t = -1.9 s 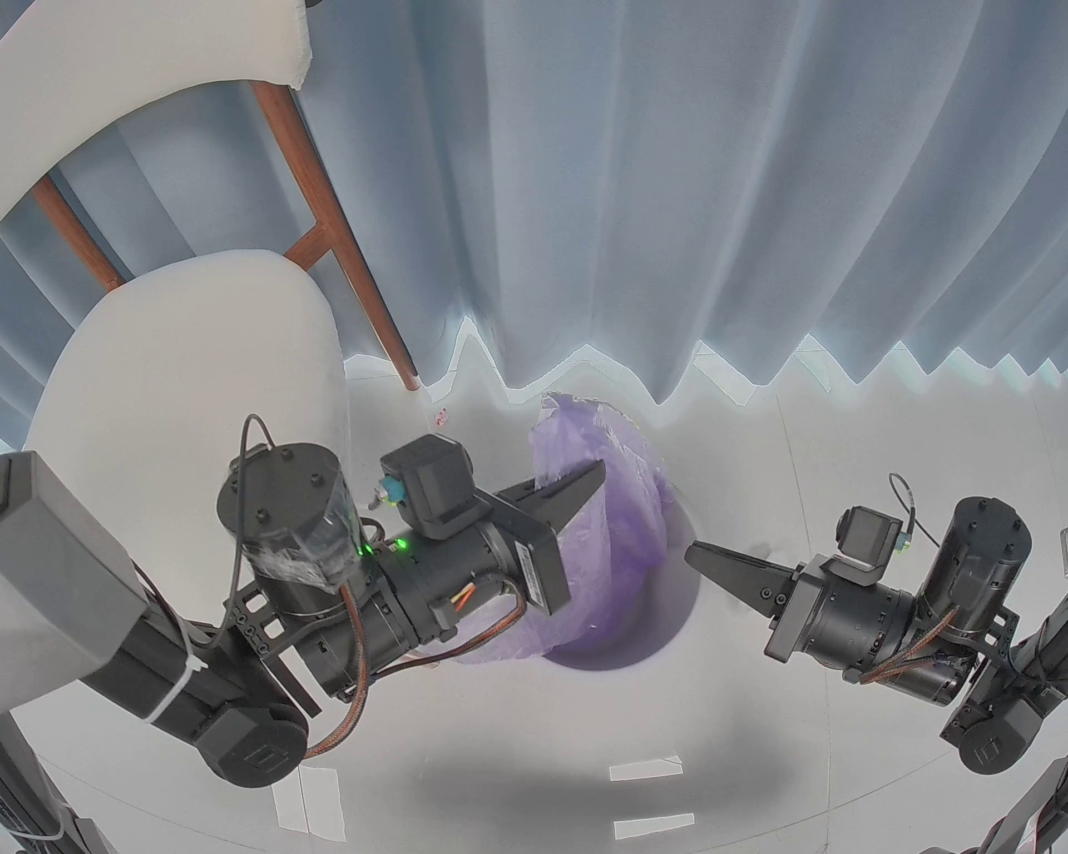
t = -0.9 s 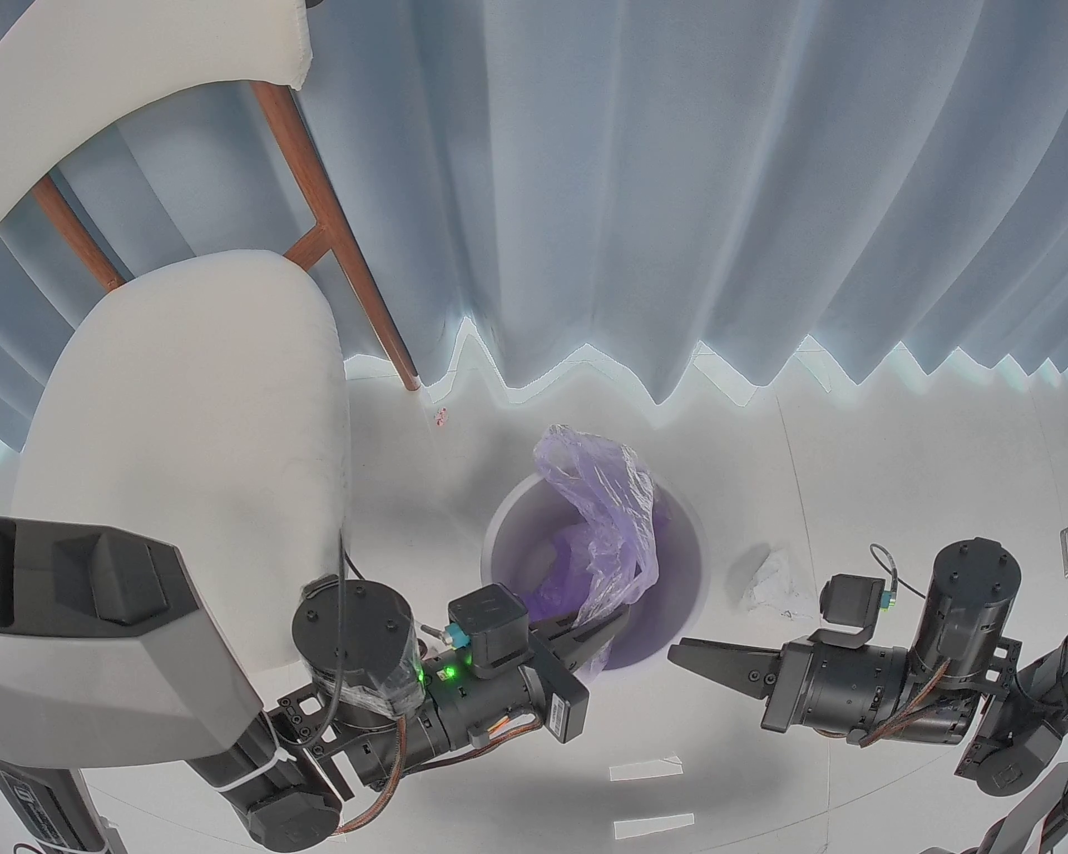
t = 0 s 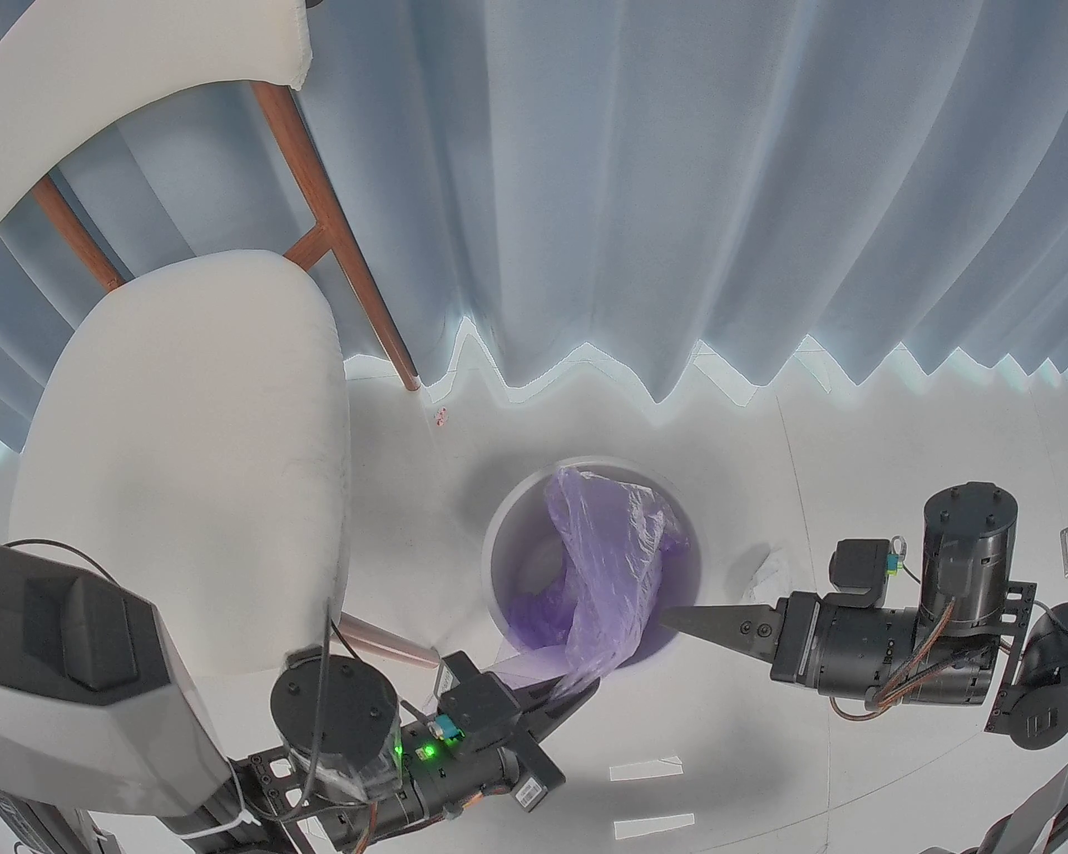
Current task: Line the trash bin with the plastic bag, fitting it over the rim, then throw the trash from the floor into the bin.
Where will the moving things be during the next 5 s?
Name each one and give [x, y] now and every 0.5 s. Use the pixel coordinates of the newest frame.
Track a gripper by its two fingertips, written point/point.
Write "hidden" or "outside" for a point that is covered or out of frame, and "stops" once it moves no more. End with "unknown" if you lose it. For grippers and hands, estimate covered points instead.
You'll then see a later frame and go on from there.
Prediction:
robot's left gripper: [588, 679]/[593, 684] [568, 645]/[573, 649] [547, 603]/[553, 607] [566, 638]/[571, 643] [569, 645]/[574, 649] [573, 650]/[578, 655] [572, 648]/[577, 652] [572, 646]/[577, 650] [577, 649]/[582, 653] [585, 649]/[590, 653] [578, 618]/[584, 623]
robot's right gripper: [669, 622]/[724, 643] [642, 538]/[701, 580] [627, 573]/[698, 587] [621, 591]/[693, 575] [598, 598]/[670, 573] [575, 600]/[651, 580] [600, 630]/[674, 610] [641, 631]/[713, 619] [628, 582]/[701, 576] [607, 599]/[686, 589] [618, 572]/[697, 563]

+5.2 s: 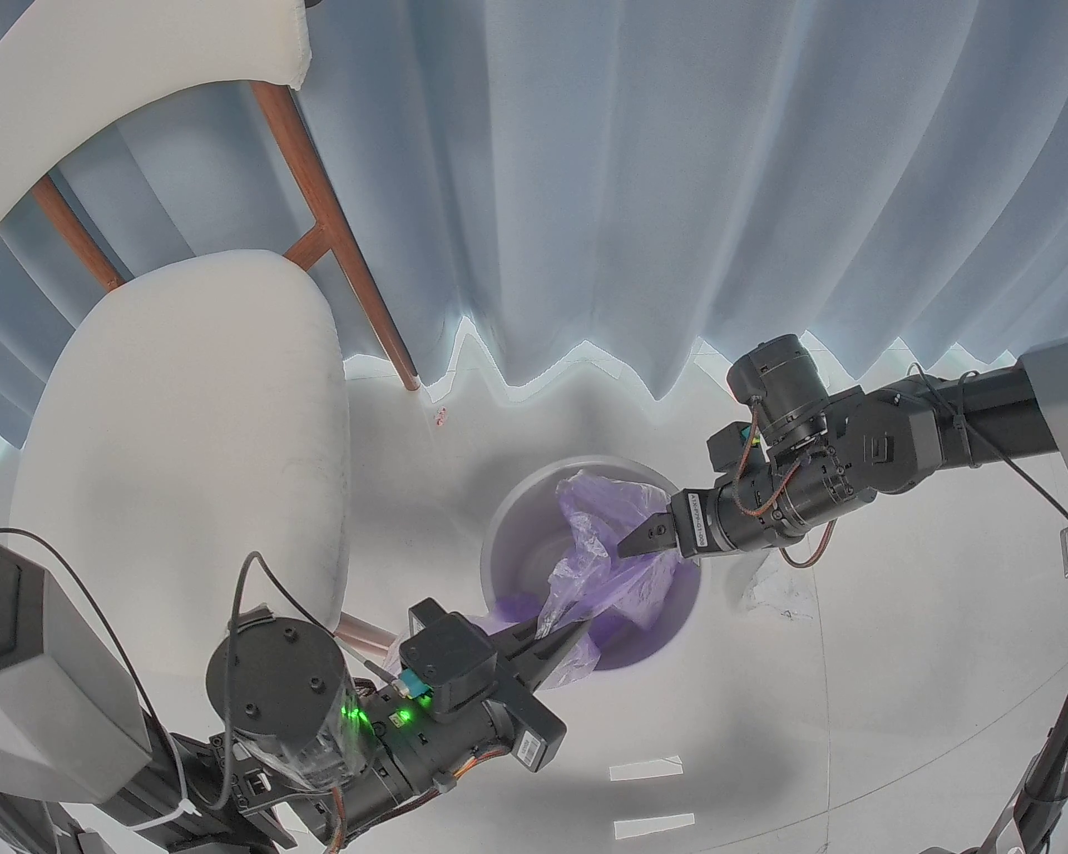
purple plastic bag: [592, 577] [609, 569] [627, 564] [646, 527] [657, 477] [643, 485] [631, 479] [612, 490] [622, 525] [626, 531] [635, 542]
robot's left gripper: [579, 609]/[585, 613] [585, 606]/[591, 610] [594, 586]/[600, 590] [600, 552]/[606, 555] [603, 485]/[614, 489] [566, 421]/[689, 442] [560, 339]/[641, 273] [487, 402]/[551, 359] [458, 447]/[541, 426] [454, 451]/[541, 430] [492, 483]/[522, 483]
robot's right gripper: [626, 553]/[704, 547] [653, 519]/[726, 521] [716, 505]/[727, 505] [730, 457]/[734, 458] [719, 379]/[722, 382] [751, 418]/[753, 421] [778, 448]/[778, 450] [792, 456]/[792, 458] [812, 443]/[812, 445] [837, 424]/[838, 425] [837, 426]/[837, 428]

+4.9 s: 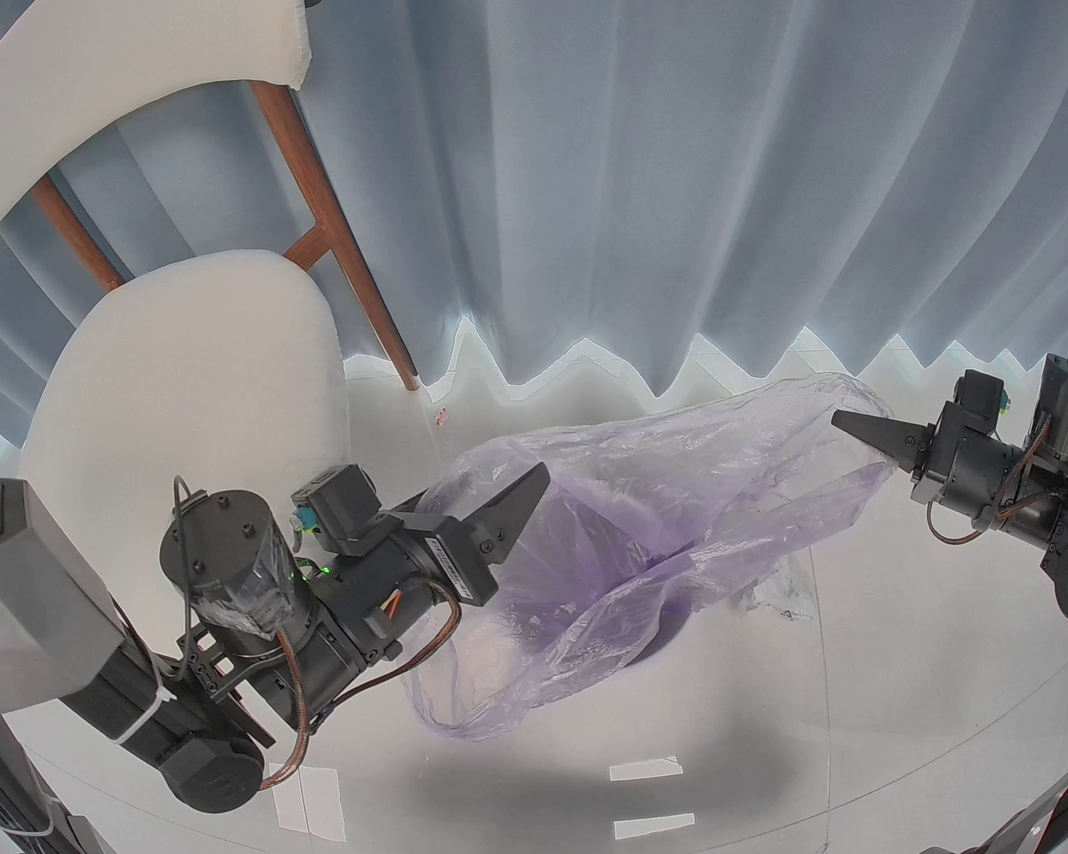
purple plastic bag: [634, 540] [637, 550] [637, 565] [627, 570] [604, 572] [604, 562] [584, 587] [587, 583] [598, 578] [609, 568] [604, 553]
robot's left gripper: [470, 477]/[536, 474] [534, 491]/[539, 491] [557, 519]/[562, 520] [535, 485]/[541, 486] [570, 437]/[576, 438] [632, 412]/[637, 412] [625, 453]/[630, 453] [613, 449]/[618, 449] [610, 446]/[615, 446] [597, 422]/[602, 422] [579, 381]/[583, 381]
robot's right gripper: [838, 426]/[838, 428] [820, 445]/[821, 446] [799, 477]/[800, 479] [778, 508]/[778, 509] [739, 526]/[740, 527] [673, 524]/[675, 525] [619, 553]/[622, 554] [615, 559]/[624, 560] [632, 514]/[680, 543] [669, 573]/[721, 607] [660, 592]/[730, 598]

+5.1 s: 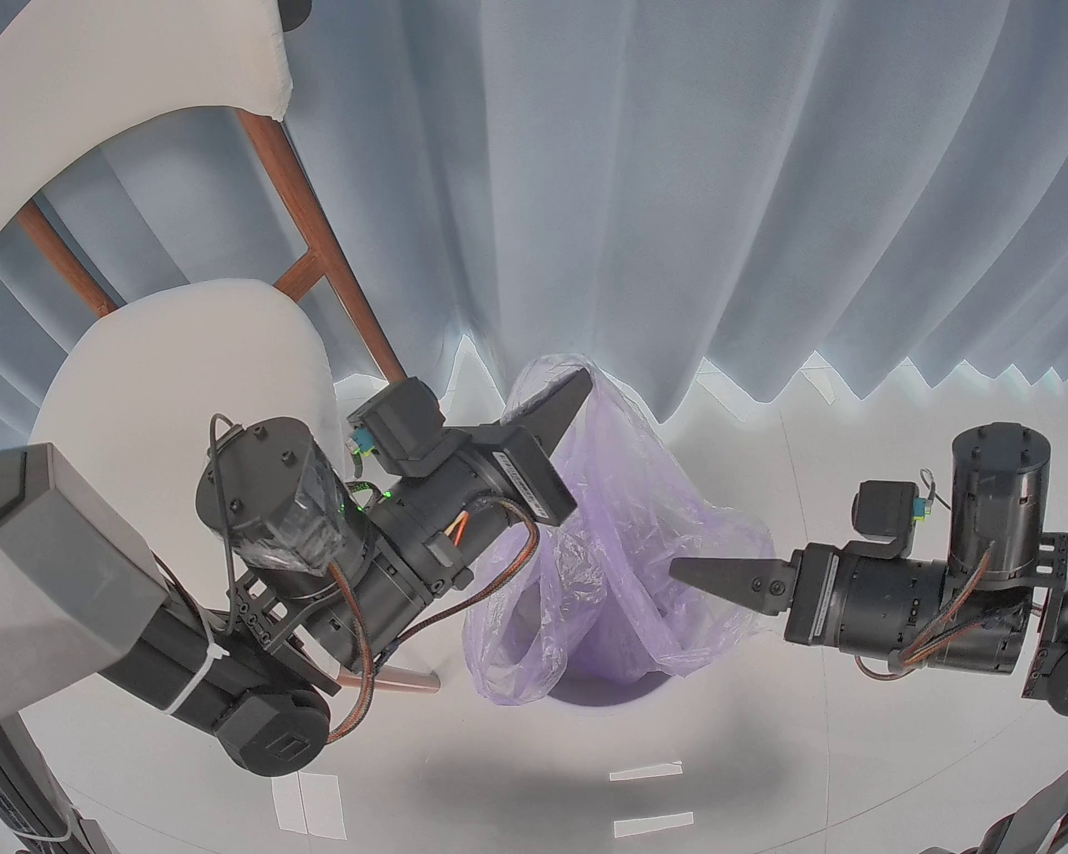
purple plastic bag: [602, 550] [590, 540] [584, 538] [594, 533] [609, 544] [612, 551] [611, 551] [610, 550] [609, 549] [606, 533] [614, 537]
robot's right gripper: [682, 572]/[747, 588] [609, 609]/[666, 680] [524, 756]/[605, 789] [614, 608]/[668, 664] [774, 443]/[797, 513] [827, 370]/[837, 446] [882, 481]/[844, 586] [718, 649]/[734, 691] [607, 608]/[652, 648] [610, 568]/[672, 591] [727, 380]/[769, 430]

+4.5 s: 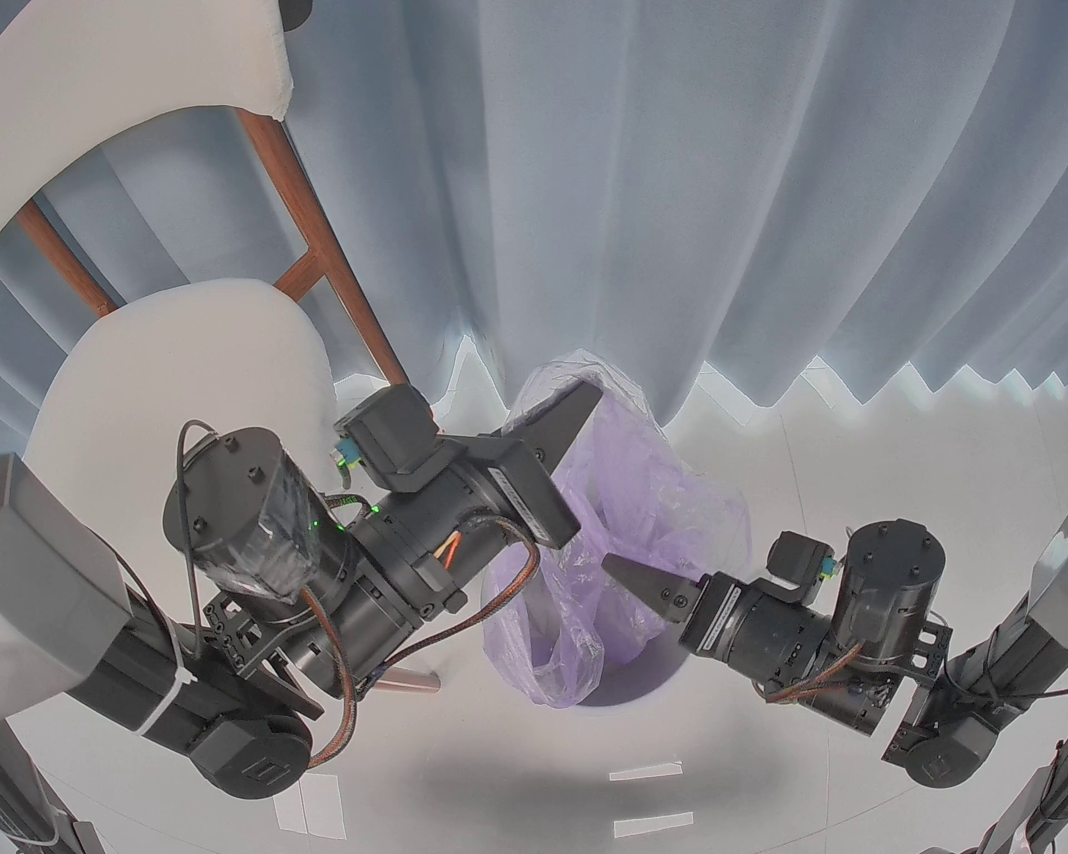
purple plastic bag: [606, 532] [614, 537] [622, 542] [622, 543] [621, 544] [613, 535] [607, 530] [619, 537] [629, 553] [630, 562] [622, 574]
robot's left gripper: [588, 386]/[593, 385] [588, 387]/[593, 387] [590, 391]/[595, 390] [597, 402]/[602, 402] [588, 396]/[593, 396] [585, 393]/[589, 393] [585, 389]/[590, 389] [583, 390]/[588, 389] [584, 418]/[589, 417] [571, 440]/[576, 440] [553, 473]/[558, 472]
robot's right gripper: [615, 562]/[676, 586] [734, 371]/[774, 421] [779, 461]/[821, 510] [738, 615]/[770, 675] [613, 588]/[654, 647] [616, 522]/[652, 589] [645, 506]/[669, 558] [672, 562]/[674, 565] [707, 594]/[709, 597] [692, 625]/[694, 627] [686, 620]/[689, 621]

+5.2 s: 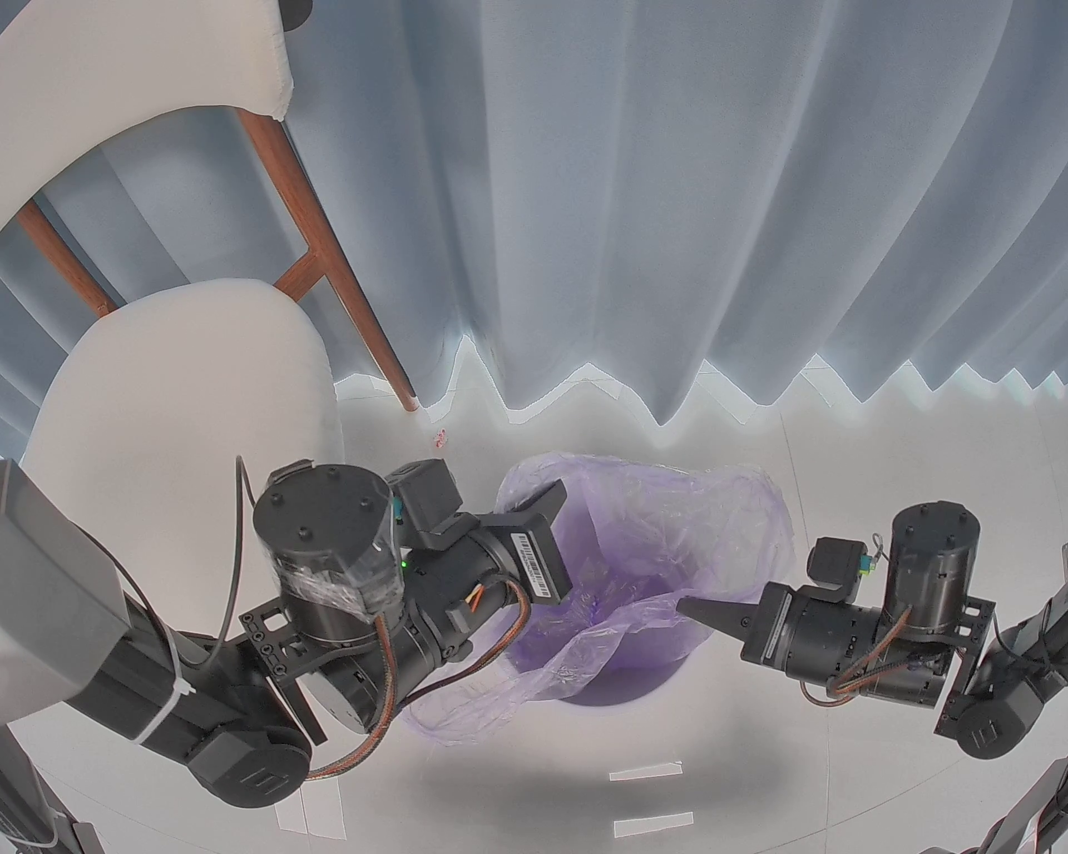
purple plastic bag: [622, 584] [619, 575] [616, 566] [612, 557] [623, 562] [633, 566] [636, 567] [627, 558] [610, 536] [601, 515] [611, 520]
robot's left gripper: [554, 491]/[559, 491] [602, 543]/[607, 543] [588, 535]/[593, 534] [560, 517]/[565, 516] [580, 528]/[585, 527] [598, 543]/[602, 542] [609, 552]/[613, 551] [587, 530]/[591, 528] [556, 493]/[560, 492] [514, 467]/[518, 466] [524, 490]/[527, 488]
robot's right gripper: [685, 609]/[688, 610] [661, 543]/[665, 545] [615, 485]/[619, 487] [698, 498]/[701, 501] [747, 536]/[749, 537] [729, 572]/[732, 573] [719, 557]/[722, 558] [707, 526]/[709, 528] [694, 436]/[696, 439] [704, 393]/[705, 395] [737, 468]/[739, 471]

